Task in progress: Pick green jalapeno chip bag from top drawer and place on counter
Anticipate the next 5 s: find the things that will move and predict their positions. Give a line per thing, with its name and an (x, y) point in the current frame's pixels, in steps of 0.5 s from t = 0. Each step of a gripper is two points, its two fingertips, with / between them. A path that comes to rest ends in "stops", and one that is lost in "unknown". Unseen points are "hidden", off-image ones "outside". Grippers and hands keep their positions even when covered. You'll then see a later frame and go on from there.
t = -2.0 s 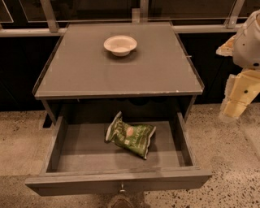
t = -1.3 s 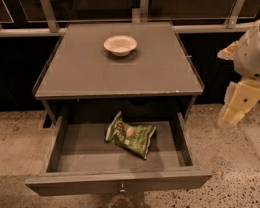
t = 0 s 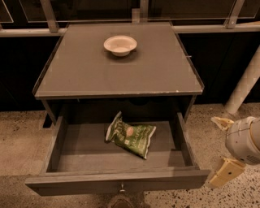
robot gripper: (212, 119)/(209, 185) (207, 120)/(197, 179) (203, 121)/(185, 173) (194, 122)/(172, 169) (178, 121)/(158, 167) (161, 120)/(144, 166) (142, 116)/(127, 159) (145, 115)/(129, 157) (147, 115)/(131, 156) (148, 117)/(129, 156) (148, 119)/(127, 157)

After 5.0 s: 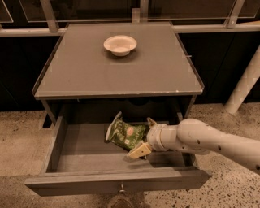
green jalapeno chip bag: (130, 136) (127, 136) (126, 134) (125, 132) (123, 130) (123, 134) (122, 134) (118, 124) (116, 117) (113, 107) (110, 93)
robot gripper: (148, 119)/(127, 157) (144, 126)/(125, 159) (139, 129)/(125, 154) (135, 131)/(126, 148) (133, 132)/(127, 145) (136, 136)/(129, 149) (138, 137)/(131, 152) (136, 125)/(128, 142) (135, 118)/(128, 135) (135, 107)/(127, 127) (134, 91)/(127, 113)

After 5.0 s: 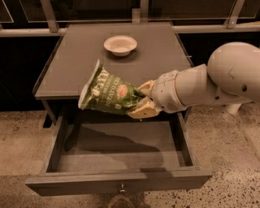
green jalapeno chip bag: (110, 93) (111, 89) (113, 84) (120, 75) (127, 70) (134, 66) (140, 62) (141, 63) (141, 63) (144, 63) (150, 68)
robot gripper: (134, 91)/(127, 113) (135, 87)/(128, 110) (136, 81)/(130, 104) (142, 73)/(135, 94) (147, 69)/(141, 88) (154, 66)/(146, 84) (158, 63)/(151, 79) (159, 63)/(151, 79) (159, 63)/(151, 79) (162, 59)/(151, 82) (171, 50)/(150, 93)

